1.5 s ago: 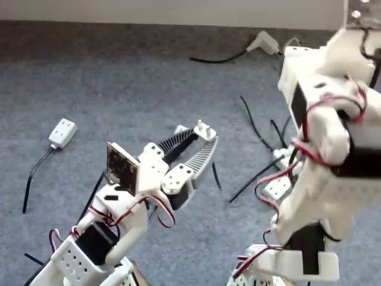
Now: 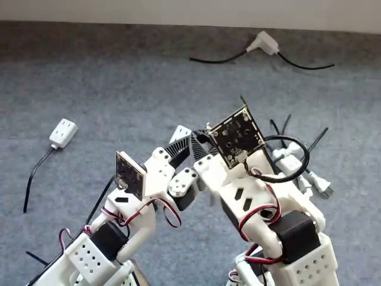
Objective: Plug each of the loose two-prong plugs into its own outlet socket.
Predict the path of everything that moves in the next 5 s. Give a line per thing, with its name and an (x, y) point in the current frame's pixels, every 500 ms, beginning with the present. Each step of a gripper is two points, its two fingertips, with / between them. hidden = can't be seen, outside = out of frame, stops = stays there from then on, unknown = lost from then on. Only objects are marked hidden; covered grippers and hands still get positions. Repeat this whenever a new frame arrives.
white two-prong plug with black cord: (210, 143) (207, 145) (204, 147) (189, 139) (174, 130) (175, 130) (176, 131) (177, 131) stops
left gripper: (201, 133)/(218, 139) (203, 133)/(220, 140) (205, 132)/(222, 140) (189, 125)/(205, 131) (173, 118)/(189, 124) (174, 123)/(189, 128) (176, 128)/(190, 133) (177, 132)/(190, 137) stops
right gripper: (193, 132)/(208, 130) (217, 123)/(233, 121) (241, 114)/(257, 112) (281, 123)/(295, 119) (314, 138)/(327, 134) (305, 157)/(318, 155) (296, 176)/(309, 176) (288, 191)/(301, 193) stops

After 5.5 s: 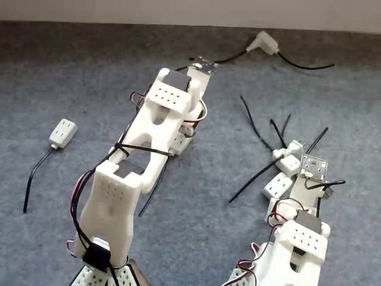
white two-prong plug with black cord: (181, 129) (180, 132) (179, 135) (174, 138) (168, 141) (161, 144) (160, 149) (161, 148) (163, 144) (161, 143) (154, 144)
white outlet socket with black cord: (176, 148) (174, 151) (173, 153) (168, 158) (162, 163) (155, 169) stops
left gripper: (180, 130)/(193, 135) (179, 133)/(192, 139) (178, 136)/(191, 142) (173, 140)/(186, 145) (166, 144)/(179, 149) (159, 148)/(172, 153) (159, 151)/(172, 155) (159, 150)/(173, 155) (160, 147)/(173, 152) (159, 147)/(171, 152) (153, 146)/(164, 151)

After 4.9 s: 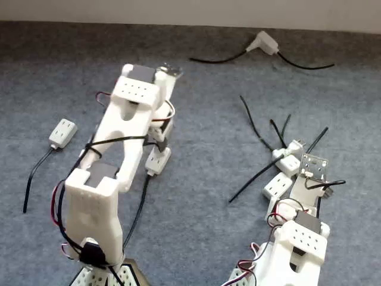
white two-prong plug with black cord: (155, 142) (150, 149) (146, 154) (146, 153) (147, 156) (154, 127) (163, 108) (166, 94) (150, 83) (141, 82) (139, 83)
white outlet socket with black cord: (155, 167) (154, 168) (153, 169) (153, 168) (154, 170) (162, 135) (173, 114) (179, 98) (170, 86) (164, 86) (163, 87)
left gripper: (153, 144)/(164, 150) (151, 153)/(165, 158) (149, 160)/(165, 165) (151, 160)/(167, 165) (152, 163)/(167, 169) (160, 127)/(176, 132) (168, 107)/(184, 112) (171, 92)/(188, 97) (156, 67)/(177, 70) (115, 45)/(145, 49) (65, 58)/(97, 63)

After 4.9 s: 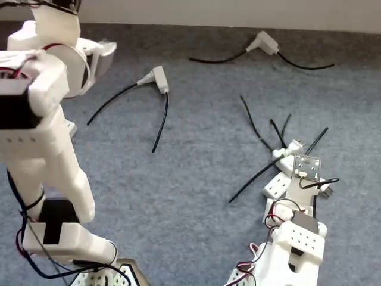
white outlet socket with black cord: (58, 142) (58, 142) (58, 142) (58, 142) (88, 138) (118, 138) (153, 149) (188, 160) (196, 161) stops
left gripper: (77, 49)/(112, 52) (13, 97)/(36, 104) (48, 120)/(71, 127) (55, 132)/(73, 141) (88, 128)/(106, 137) (121, 126)/(140, 136) (154, 137)/(172, 146) (187, 148)/(204, 156) (194, 139)/(218, 149) (208, 134)/(231, 146) (221, 140)/(243, 152)
right gripper: (285, 191)/(298, 194) (285, 191)/(298, 194) (285, 191)/(298, 194) (285, 191)/(298, 194) (285, 191)/(298, 194) (285, 191)/(298, 194) (285, 191)/(298, 194) (285, 191)/(298, 194) (285, 191)/(298, 194) (292, 179)/(315, 182) (298, 171)/(331, 174)

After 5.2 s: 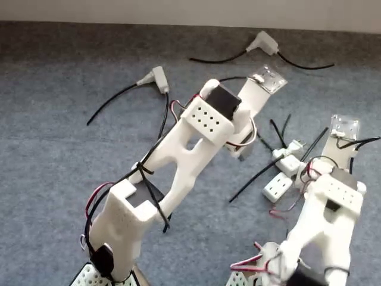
white two-prong plug with black cord: (313, 177) (313, 177) (313, 177) (312, 177) (309, 178) (296, 169) (276, 153) (233, 156) (154, 188) (111, 209) (116, 211)
white outlet socket with black cord: (283, 181) (283, 181) (283, 181) (282, 181) (279, 181) (272, 168) (264, 146) (259, 134) stops
white outlet socket with black cord: (282, 157) (282, 157) (282, 157) (282, 158) (280, 158) (271, 161) (257, 165) (249, 168) (249, 168) (249, 168) hidden
white two-prong plug with black cord: (287, 154) (287, 154) (287, 154) (287, 154) (284, 153) (260, 144) (223, 130) (201, 121) (200, 121) (200, 120) hidden
white two-prong plug with black cord: (299, 176) (300, 176) (301, 175) (301, 175) (299, 175) (290, 169) (275, 159) (265, 154) (260, 157) (257, 159) hidden
left gripper: (221, 147)/(242, 160) (221, 149)/(242, 162) (216, 146)/(237, 157) (213, 143)/(233, 154) (213, 143)/(233, 154) (201, 133)/(222, 143) (182, 117)/(205, 125) (170, 107)/(194, 114) outside outside outside
right gripper: (298, 179)/(330, 182) (298, 181)/(328, 186) (300, 183)/(327, 188) (298, 184)/(322, 188) (292, 185)/(312, 188) (281, 176)/(298, 177) (266, 161)/(283, 161) (226, 165)/(240, 161) (148, 195)/(156, 186) (101, 209)/(108, 194) (130, 156)/(152, 136)

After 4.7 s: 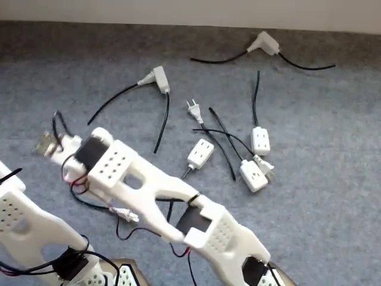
left gripper: outside (0, 110)/(12, 114) (31, 127)/(40, 141) (67, 146)/(72, 171) (87, 161)/(87, 186) (98, 179)/(97, 200) (98, 173)/(97, 194) (95, 182)/(94, 203) (108, 193)/(107, 217) (116, 200)/(115, 225) (117, 202)/(116, 226)
right gripper: (101, 204)/(111, 186) (150, 123)/(180, 103) (206, 122)/(240, 106) (254, 146)/(286, 134) (259, 187)/(287, 172) (256, 194)/(280, 179) stops

